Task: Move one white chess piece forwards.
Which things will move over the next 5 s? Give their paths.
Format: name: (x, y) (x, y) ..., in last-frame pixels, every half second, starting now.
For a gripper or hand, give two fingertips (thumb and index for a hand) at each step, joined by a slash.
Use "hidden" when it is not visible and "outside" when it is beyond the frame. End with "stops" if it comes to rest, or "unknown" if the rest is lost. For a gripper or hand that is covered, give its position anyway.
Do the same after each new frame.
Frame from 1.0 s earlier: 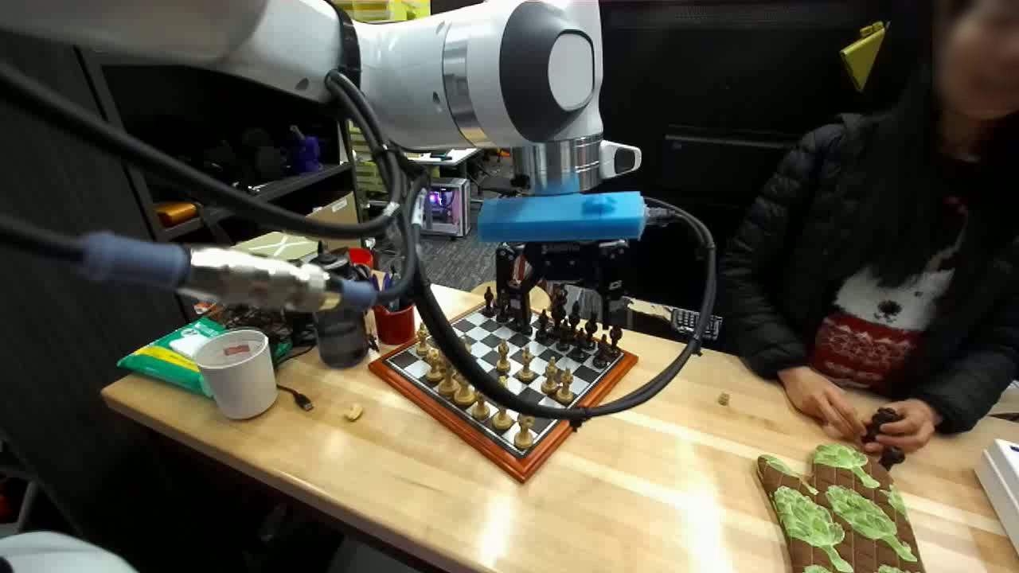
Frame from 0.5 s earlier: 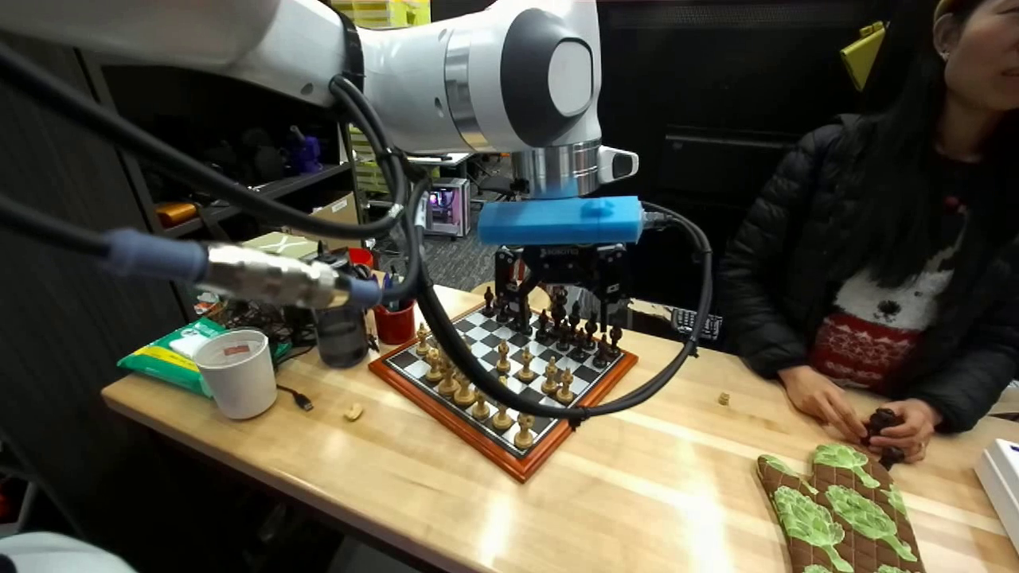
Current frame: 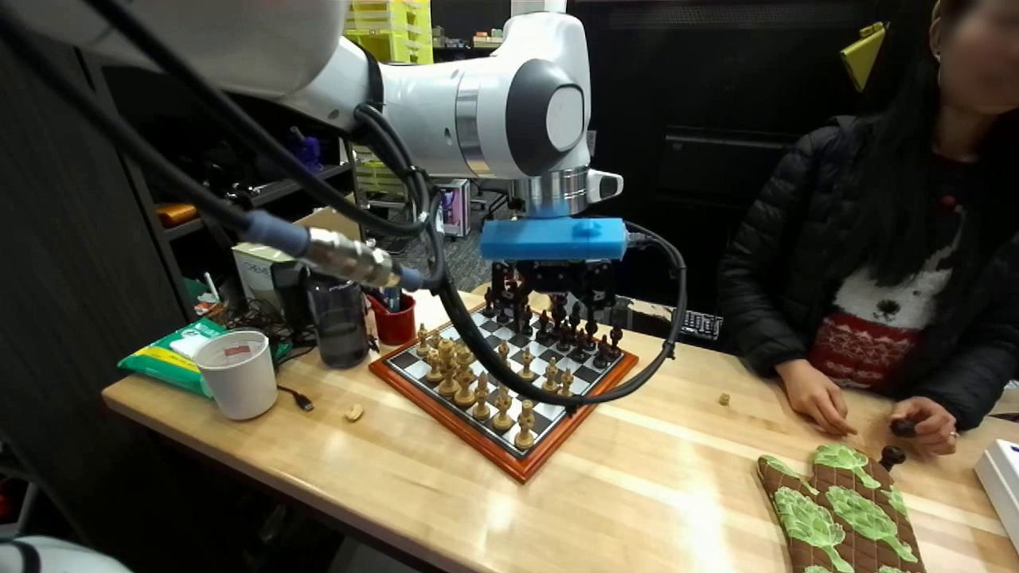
white chess pawn: (565, 387) (565, 387) (565, 387) (565, 387) (565, 387) (565, 387) (565, 387) (565, 387) (559, 385) (550, 382) (544, 388)
large black chess piece: (903, 428) (933, 435) (927, 439) (932, 440) (933, 446) (931, 462) stops
hand on the left: (845, 414)/(855, 433) (844, 415)/(854, 433) (847, 415)/(855, 433) (847, 415)/(855, 433) (847, 415)/(855, 433) (847, 416)/(855, 433) (847, 413)/(852, 432) (850, 373)/(826, 404) (845, 244)/(801, 259) (871, 323)/(837, 348) (651, 297)/(634, 306)
hand on the right: (892, 417)/(908, 435) (913, 439)/(926, 443) (895, 438)/(920, 454) (911, 443)/(924, 452) (917, 431)/(941, 457) (917, 453)/(944, 480) (920, 444)/(942, 462) (915, 425)/(928, 434) (914, 423)/(925, 431) (933, 368)/(968, 399) (762, 332)/(750, 350)
gripper: (589, 335)/(524, 333) (591, 343)/(533, 338) (582, 360)/(547, 354) (570, 369)/(550, 365) (578, 375)/(554, 370) (581, 378)/(558, 373) (576, 376)/(570, 375) (576, 376)/(570, 375) (568, 368)/(562, 367) (556, 383)/(549, 381) (548, 393)/(541, 391)

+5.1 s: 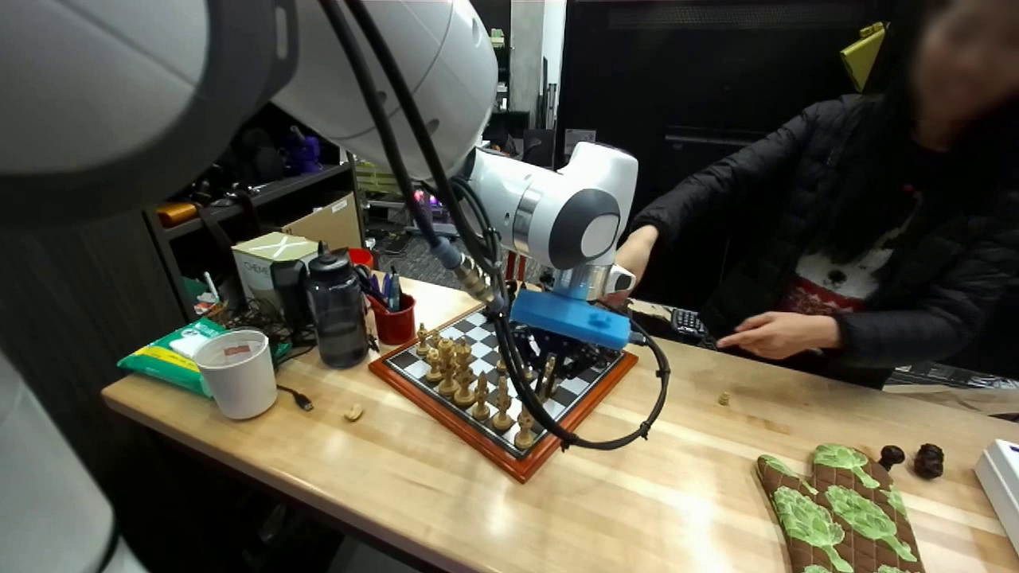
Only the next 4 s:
white chess pawn: (543, 388) (535, 398) (532, 403) stops
large black chess piece: (928, 462) (928, 462) (928, 462) (928, 462) (928, 462) (927, 461) (919, 459) (912, 457) (908, 455)
hand on the left: (619, 293)/(605, 299) (632, 268)/(614, 280) (820, 225)/(771, 244) (1010, 278)/(940, 297) (998, 318)/(933, 334) (982, 356)/(923, 369) (948, 387)/(908, 402) (915, 418)/(892, 435) (895, 436)/(882, 455)
hand on the right: (737, 328)/(718, 344) (705, 302)/(685, 327) (745, 300)/(760, 326) (812, 365)/(840, 436) (835, 367)/(873, 441) (857, 375)/(900, 446) (873, 404)/(904, 456) (890, 433)/(908, 467) (900, 450)/(911, 473)
gripper: (547, 395)/(540, 392) (542, 402)/(536, 400) (540, 400)/(533, 398) (540, 398)/(533, 396) (553, 397)/(522, 388) (568, 380)/(513, 368) (561, 347)/(505, 335) (542, 335)/(484, 323) (542, 337)/(484, 325)

